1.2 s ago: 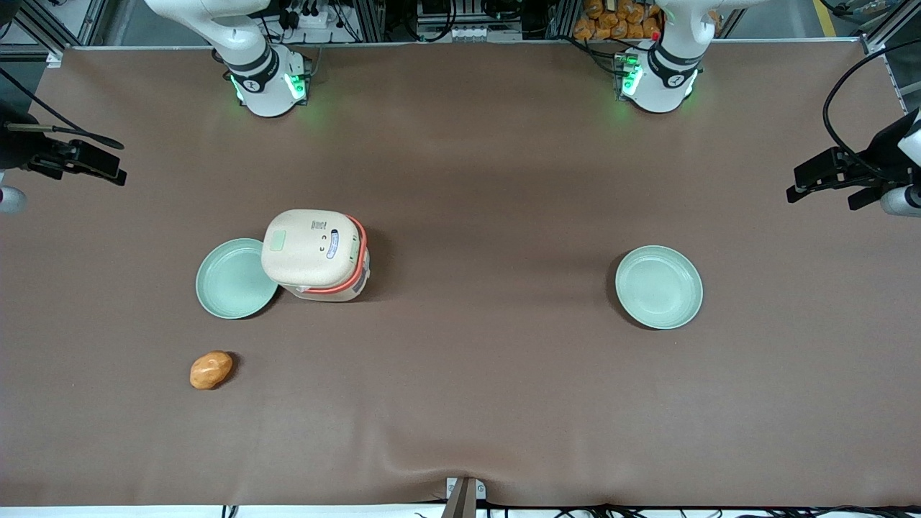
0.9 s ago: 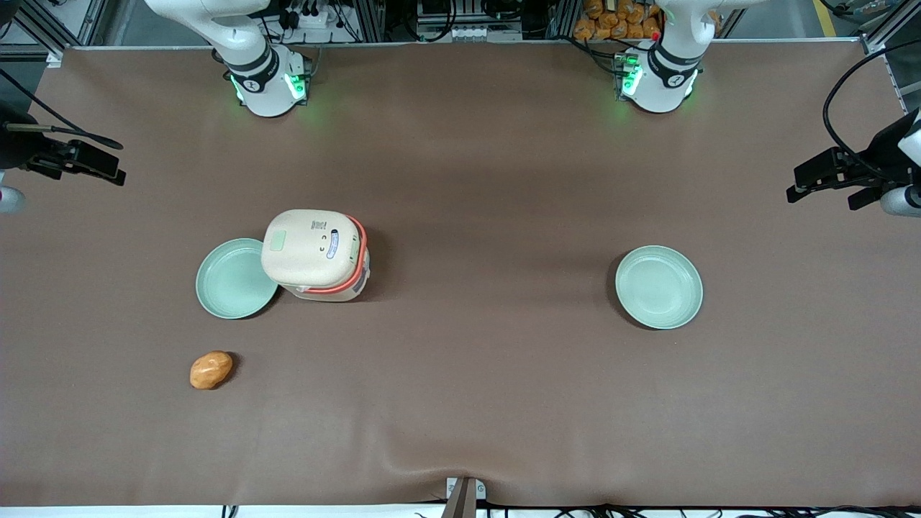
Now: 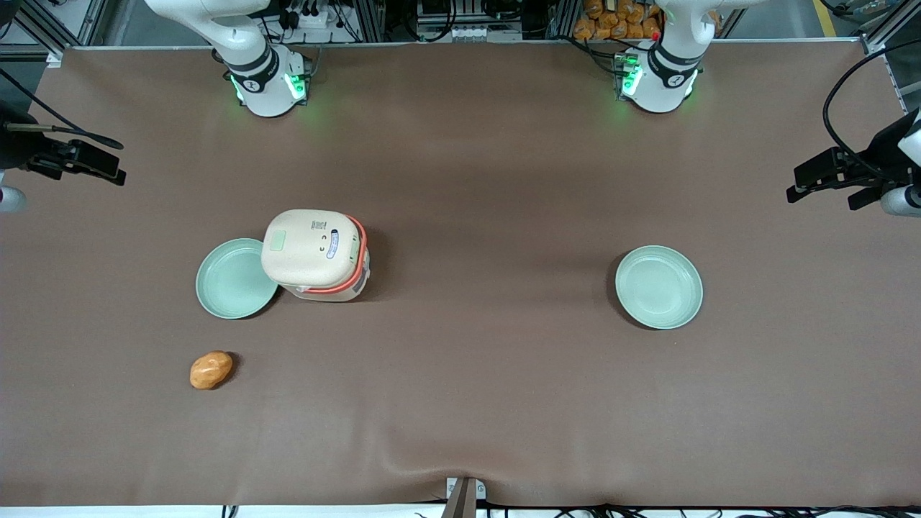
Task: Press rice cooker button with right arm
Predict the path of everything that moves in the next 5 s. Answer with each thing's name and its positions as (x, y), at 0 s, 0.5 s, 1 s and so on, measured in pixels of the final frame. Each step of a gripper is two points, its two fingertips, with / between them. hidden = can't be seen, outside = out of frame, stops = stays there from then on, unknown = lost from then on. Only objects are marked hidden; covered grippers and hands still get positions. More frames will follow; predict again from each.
gripper: (66, 175)/(124, 180) (90, 177)/(148, 178) (164, 198)/(207, 195) (223, 222)/(234, 221) (256, 231)/(261, 230) (270, 238)/(273, 237) (275, 240)/(277, 240) (277, 242)/(279, 242) (275, 243)/(279, 243) (259, 233)/(268, 231) (210, 225)/(255, 219)

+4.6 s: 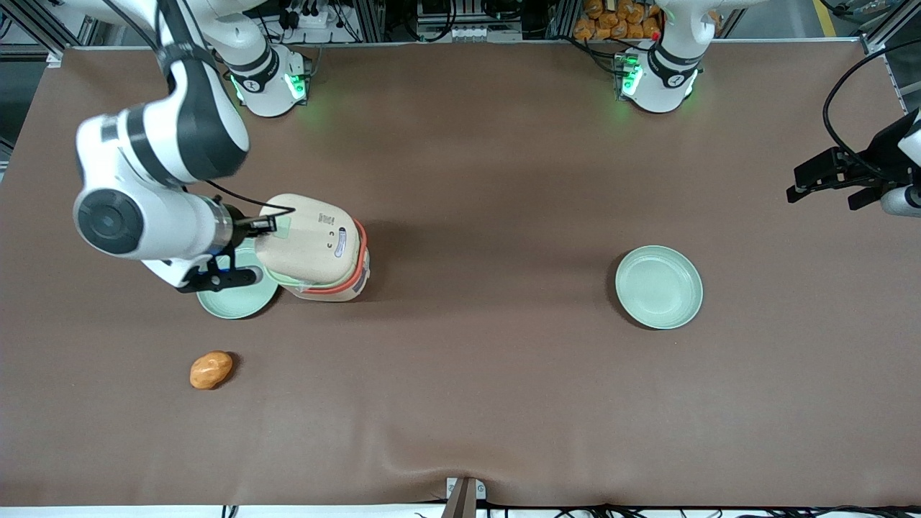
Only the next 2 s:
gripper: (252, 230)/(267, 228) (192, 225)/(244, 218) (97, 220)/(152, 221) (54, 213)/(112, 214) (45, 211)/(103, 212)

